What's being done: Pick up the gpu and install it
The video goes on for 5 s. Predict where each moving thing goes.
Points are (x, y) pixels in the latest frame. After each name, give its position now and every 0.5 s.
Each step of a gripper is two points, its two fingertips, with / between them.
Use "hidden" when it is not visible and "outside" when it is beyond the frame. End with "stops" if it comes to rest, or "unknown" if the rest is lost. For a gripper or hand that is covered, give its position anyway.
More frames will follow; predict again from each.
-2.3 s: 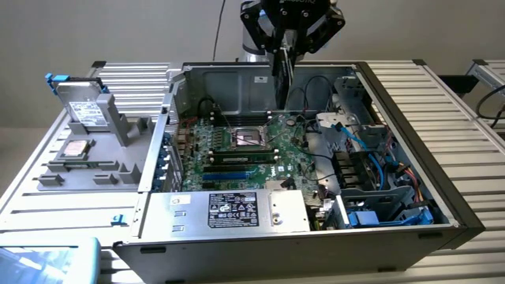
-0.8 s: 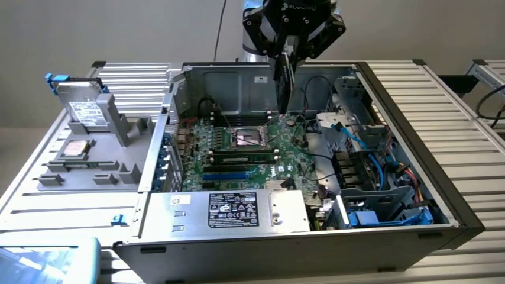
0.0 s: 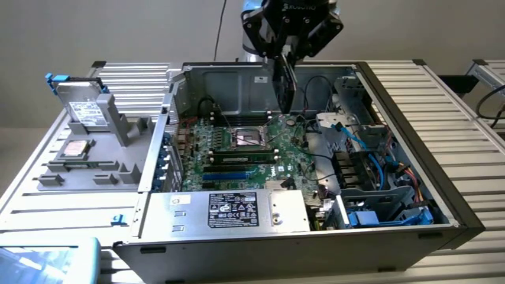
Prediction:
graphics card: (282, 81) (281, 81) (280, 81) (279, 81) (277, 81) (276, 81) (274, 80) (272, 80) stops
gripper: (285, 74)/(274, 74) (284, 74)/(272, 74) (282, 73)/(271, 75) (281, 74)/(270, 76) (280, 74)/(270, 77) (278, 74)/(269, 78) (277, 75)/(268, 79) (276, 76)/(268, 80) (275, 77)/(268, 81) stops

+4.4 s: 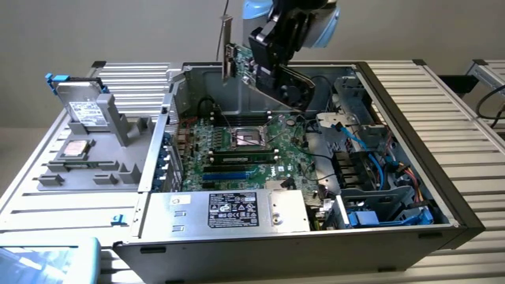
gripper: (274, 78)/(268, 83) (274, 78)/(269, 84) (275, 79)/(270, 85) (275, 80)/(272, 87) (276, 81)/(274, 88) (277, 82)/(276, 89) stops

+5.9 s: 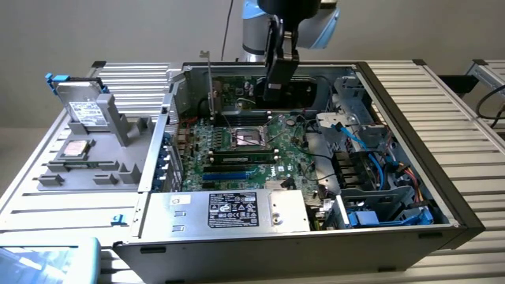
graphics card: (264, 93) (261, 96) (258, 98) (257, 98) (254, 100) (248, 104) (245, 108) (242, 112) (240, 115) (237, 120) (235, 124)
gripper: (270, 90)/(271, 97) (267, 93)/(268, 100) (264, 95)/(265, 103) (264, 96)/(265, 103) (261, 97)/(262, 104) (255, 100)/(256, 107) (251, 105)/(251, 112) (249, 109)/(249, 116) (247, 113)/(247, 121) (245, 117)/(245, 125) (242, 121)/(242, 129)

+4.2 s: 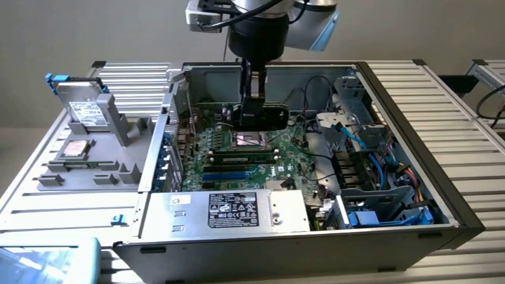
graphics card: (239, 117) (236, 121) (234, 125) (233, 129) (232, 133) (230, 136) (228, 140) (227, 143) stops
gripper: (246, 115)/(247, 122) (244, 119)/(244, 126) (241, 123)/(241, 130) (240, 126)/(240, 133) (239, 130)/(239, 137) (237, 133)/(237, 141) (235, 137)/(235, 144) (234, 141)/(234, 148) stops

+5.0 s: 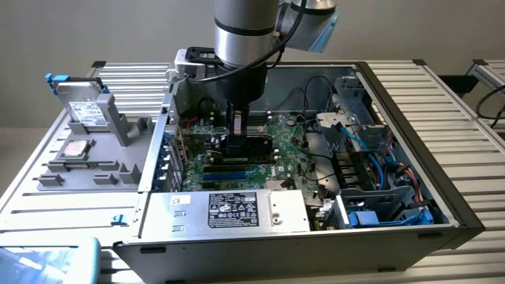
graphics card: (227, 146) (227, 147) (226, 148) (225, 151) (225, 152) (224, 154) (224, 156) (223, 157) stops
gripper: (234, 143)/(234, 150) (233, 144)/(233, 151) (233, 146)/(233, 153) (232, 148)/(232, 156) (232, 150)/(232, 157) (231, 152)/(231, 159) (231, 153)/(231, 161) (231, 155)/(230, 162) stops

